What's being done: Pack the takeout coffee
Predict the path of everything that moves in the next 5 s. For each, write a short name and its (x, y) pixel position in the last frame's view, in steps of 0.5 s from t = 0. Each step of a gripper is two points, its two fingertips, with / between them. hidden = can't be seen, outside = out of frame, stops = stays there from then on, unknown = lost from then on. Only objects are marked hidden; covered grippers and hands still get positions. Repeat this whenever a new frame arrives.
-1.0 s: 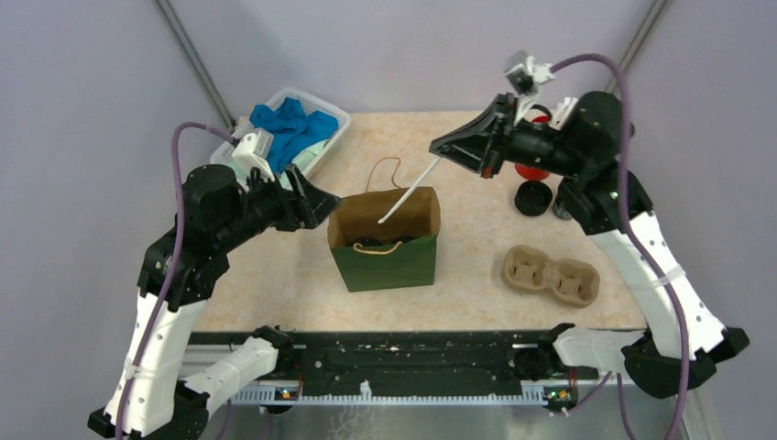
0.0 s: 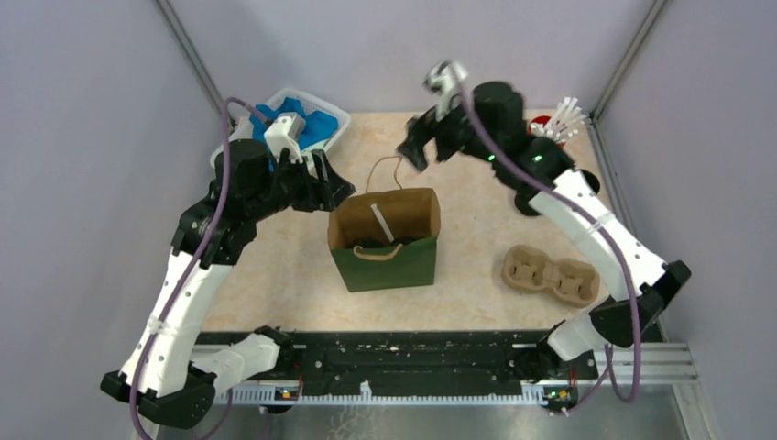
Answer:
white wrapped straw: (384, 225) (378, 228) (372, 231) stops
robot's right gripper: (399, 148)/(428, 125) (522, 105)/(548, 108) (548, 92)/(563, 97) (558, 99)/(570, 105) (560, 105)/(570, 110) (559, 109)/(564, 112) (562, 110)/(562, 110) (571, 88)/(572, 88) (561, 72)/(574, 75) (550, 89)/(568, 94) (555, 90)/(570, 94)

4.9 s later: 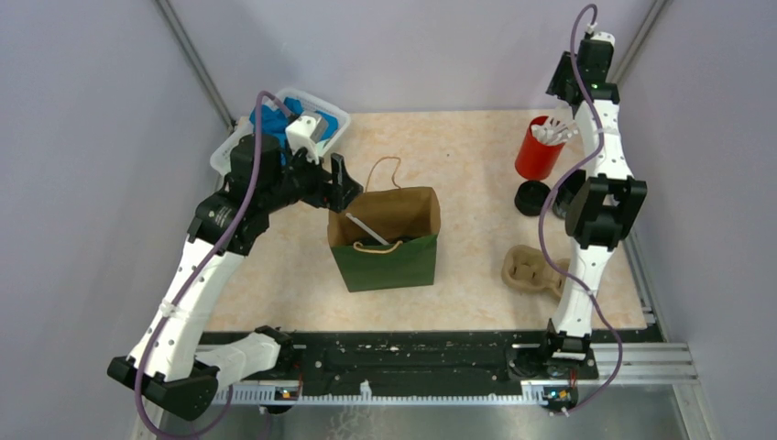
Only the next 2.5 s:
white wrapped straw: (554, 123) (554, 109) (533, 104) (427, 154) hidden hidden
robot's left gripper: (332, 176)/(361, 187) (331, 172)/(361, 182) (316, 171)/(348, 177) (298, 182)/(330, 179) (293, 191)/(323, 186) (291, 185)/(322, 182)
robot's right gripper: (554, 88)/(573, 94) (561, 92)/(563, 93) (565, 37)/(566, 37) (435, 104)/(435, 103) (377, 180)/(377, 179) (390, 202)/(418, 174)

